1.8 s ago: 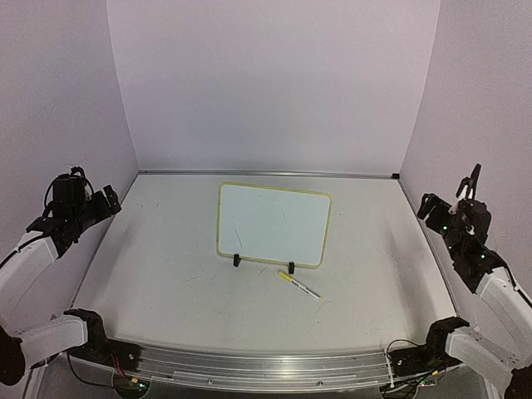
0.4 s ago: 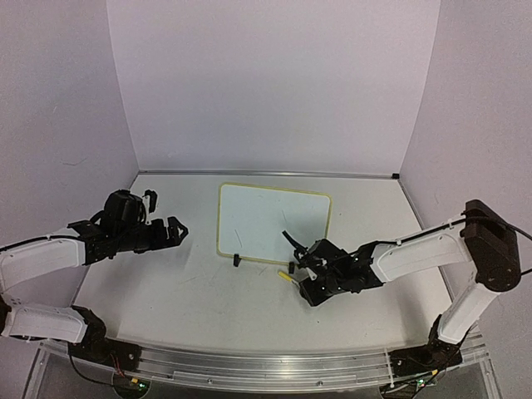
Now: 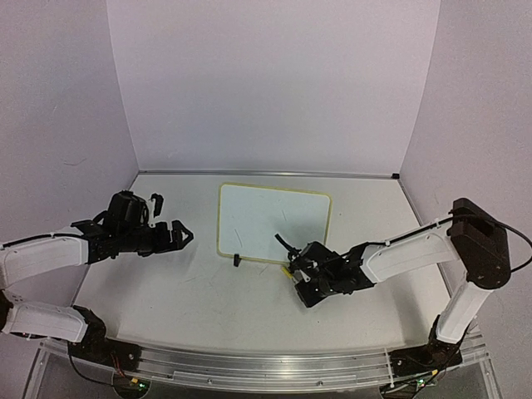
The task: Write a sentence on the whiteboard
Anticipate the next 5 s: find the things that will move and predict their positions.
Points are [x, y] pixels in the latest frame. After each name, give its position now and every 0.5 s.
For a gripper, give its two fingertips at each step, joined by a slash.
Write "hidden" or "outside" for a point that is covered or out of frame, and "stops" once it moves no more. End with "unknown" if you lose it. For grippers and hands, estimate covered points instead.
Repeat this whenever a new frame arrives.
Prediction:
white marker: [299, 286] [277, 288] [258, 276] [256, 274] [253, 271] [251, 232] [247, 225] [245, 228] stops
yellow marker cap: [286, 272] [260, 273] [238, 259] [236, 257] [233, 254] [221, 219] [216, 213] [213, 216] stops
left gripper: [193, 238]/[191, 234] [214, 247]/[212, 242] [238, 254]/[236, 249] [240, 250]/[239, 246] [237, 246]/[235, 242] [225, 213]/[224, 208] [220, 207]/[218, 202] [218, 210]/[216, 205] [218, 212]/[216, 207] stops
right gripper: [296, 288]/[302, 283] [278, 293]/[283, 288] [256, 278]/[261, 273] [255, 278]/[260, 272] [253, 278]/[258, 273] [255, 250]/[258, 246] [239, 237]/[241, 232] [234, 230]/[236, 224] stops

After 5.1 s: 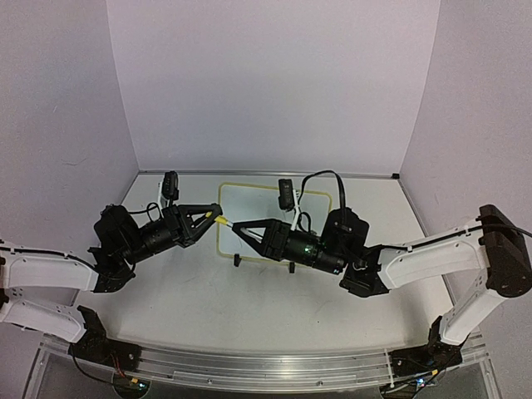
white marker: [246, 232] [244, 236] [275, 237] [286, 237] [290, 241] [292, 237] [299, 234] [304, 235] [307, 236] [307, 236] [313, 237]
yellow marker cap: [216, 218] [214, 223] [181, 204] [190, 254] [201, 290] stops
left gripper: [222, 213]/[219, 207] [219, 218]/[217, 212] [185, 199]/[182, 194] [194, 248]/[192, 244] [206, 279]/[204, 275] [215, 272]/[211, 266] [237, 271]/[238, 264] [244, 269]/[246, 262] [245, 267]/[247, 262] [246, 267]/[248, 262] [246, 274]/[249, 270]
right gripper: [232, 229]/[234, 224] [231, 235]/[234, 229] [268, 238]/[270, 233] [280, 239]/[282, 234] [283, 242]/[286, 237] [286, 238]/[288, 233] [293, 235]/[295, 231] [298, 235]/[300, 230] [300, 236]/[303, 231] [301, 236]/[303, 231] [307, 237]/[309, 232]

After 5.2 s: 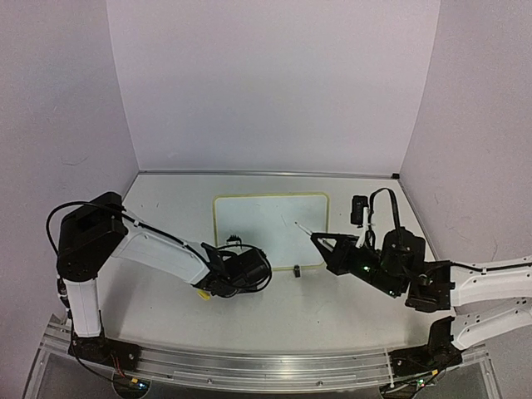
white marker: [317, 238] [319, 236] [321, 236] [313, 236] [284, 232] [258, 225] [250, 223] [247, 218] stops
left gripper: [246, 278]/[250, 275] [244, 280]/[249, 278] [241, 250]/[240, 244] [231, 222]/[228, 214] [218, 209]/[218, 204] [222, 217]/[222, 213] [221, 220]/[221, 216] stops
right gripper: [310, 238]/[313, 233] [313, 236]/[316, 231] [315, 236]/[317, 231] [307, 236]/[309, 231] [277, 233]/[280, 228] [251, 226]/[253, 221] [243, 224]/[245, 219] [240, 219]/[242, 214] stops

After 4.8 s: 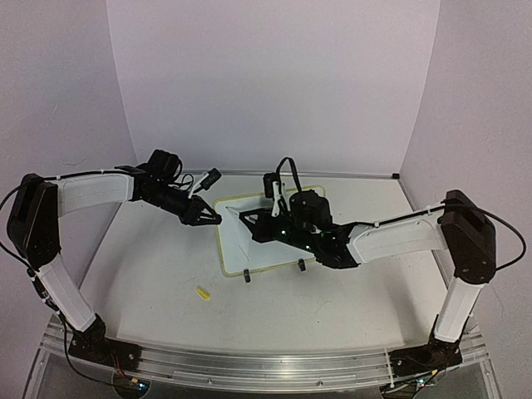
white marker: [245, 218] [246, 222] [247, 226] [248, 231] [250, 228] [253, 225] [251, 222] [251, 221] [248, 225] stops
right gripper: [239, 217]/[240, 213] [239, 221]/[241, 217] [240, 225]/[242, 221] [241, 230]/[243, 226] [243, 228]/[245, 224] [247, 225]/[248, 220] [244, 222]/[246, 218] [244, 220]/[246, 216] [241, 225]/[243, 220] stops

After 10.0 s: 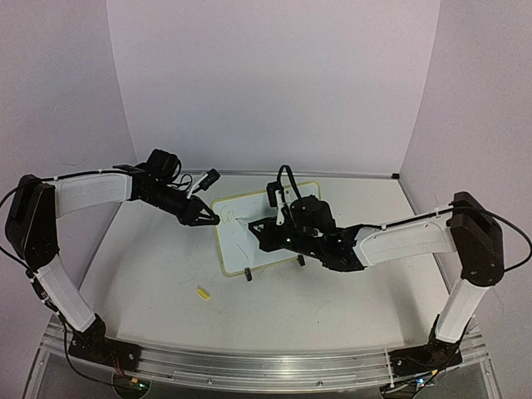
white marker: [254, 228] [254, 221] [254, 219] [254, 219] [254, 220] [255, 224] [256, 225] [257, 226] [259, 226] [268, 217] [272, 213]
right gripper: [248, 227]/[249, 223] [247, 221]/[249, 217] [247, 219]/[249, 215] [247, 218]/[249, 214] [247, 219]/[249, 215] [249, 223]/[250, 219] [250, 225]/[251, 221] [250, 226]/[252, 222] [252, 225]/[254, 221] [262, 217]/[264, 212] [265, 213]/[267, 208]

